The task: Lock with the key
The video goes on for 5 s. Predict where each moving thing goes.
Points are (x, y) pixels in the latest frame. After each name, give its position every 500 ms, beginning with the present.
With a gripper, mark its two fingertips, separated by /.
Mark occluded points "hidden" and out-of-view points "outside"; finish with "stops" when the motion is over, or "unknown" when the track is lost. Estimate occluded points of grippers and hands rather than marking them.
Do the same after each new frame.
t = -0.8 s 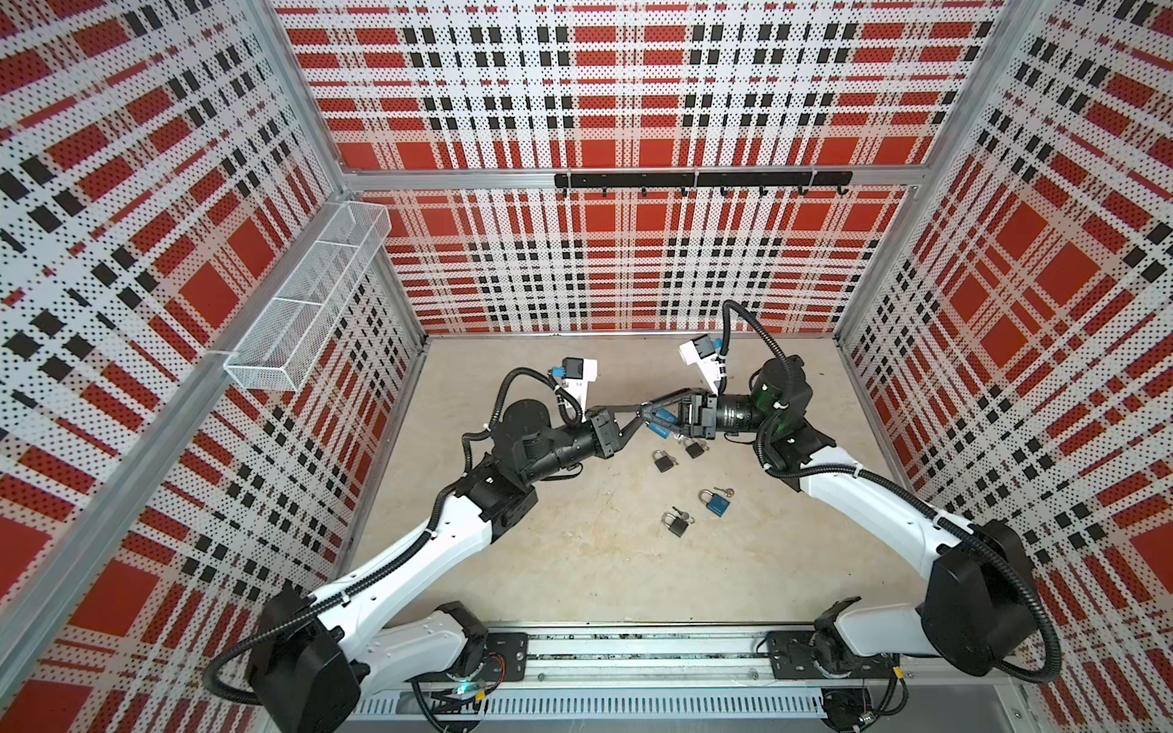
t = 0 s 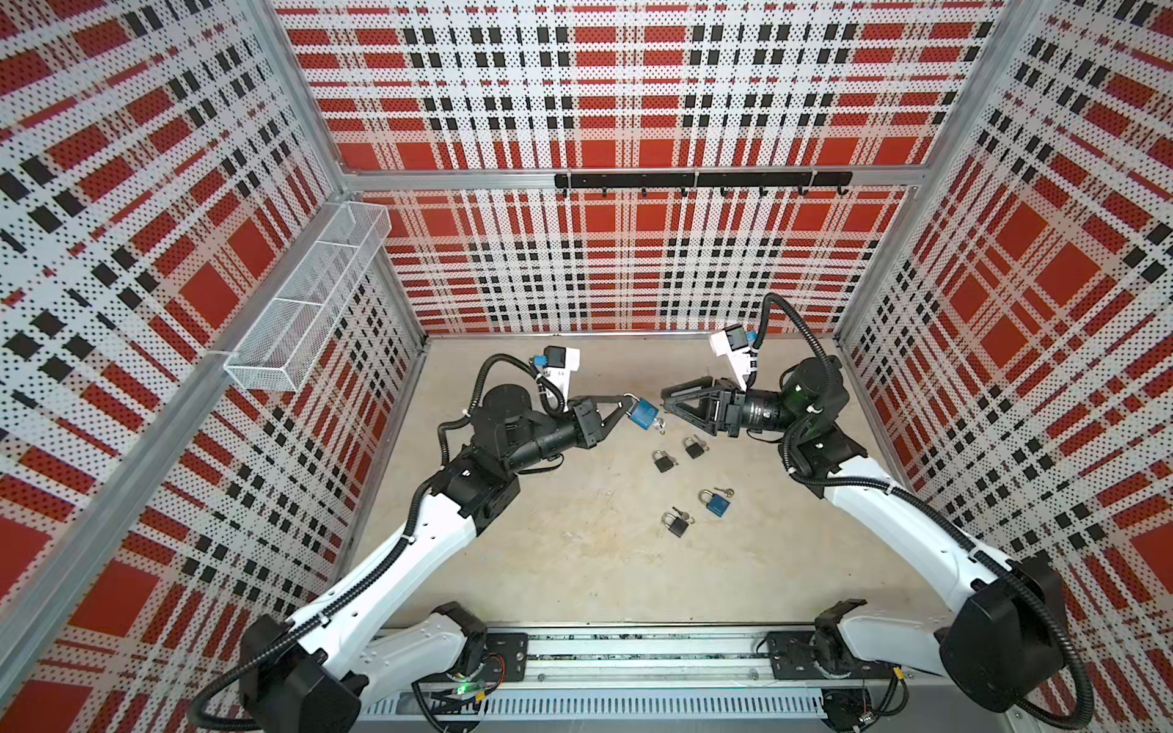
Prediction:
blue padlock: (642, 412) (640, 406) (639, 400) (638, 395) (639, 393) (626, 387) (599, 377) (598, 425) (604, 475) (610, 501) (613, 504)
robot's left gripper: (628, 400)/(629, 400) (625, 391)/(626, 391) (623, 386)/(624, 386) (622, 383)/(623, 383) (623, 381)/(624, 381) (624, 379)/(626, 379) (584, 361)/(585, 361) (585, 435)/(586, 434) (597, 482)/(599, 481) (604, 496)/(605, 496) (608, 495)/(612, 493)
robot's right gripper: (665, 403)/(663, 394) (664, 406)/(662, 403) (662, 406)/(660, 402) (661, 406)/(660, 404) (659, 408)/(658, 406) (657, 406)/(657, 406) (655, 412)/(655, 412) (670, 429)/(670, 429) (671, 434)/(671, 434) stops

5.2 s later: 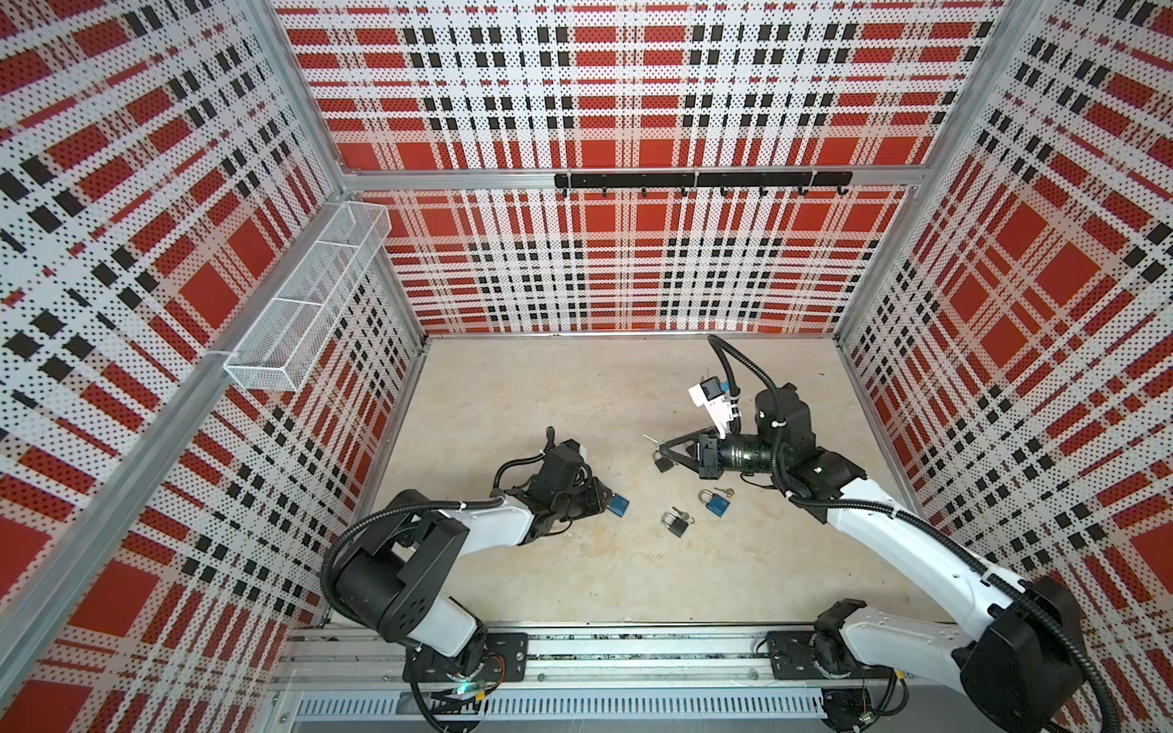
small silver key: (653, 442) (645, 453) (629, 475) (623, 489) stops
robot's left gripper: (603, 498)/(612, 495) (587, 483)/(597, 479) (556, 447)/(569, 443) (543, 453)/(558, 448) (541, 454)/(556, 449) (540, 453)/(555, 448) (539, 453)/(554, 448) (526, 441)/(551, 435) (490, 423)/(534, 410) (462, 436)/(509, 427) (459, 444)/(506, 439)
robot's right gripper: (661, 450)/(661, 449) (651, 459)/(651, 459) (634, 480)/(635, 480) (627, 495)/(627, 495) (624, 489)/(624, 489) (624, 494)/(629, 492) (628, 479)/(637, 475) (658, 435)/(697, 421) (752, 411)/(796, 414) (792, 429)/(840, 439) (782, 426)/(829, 434)

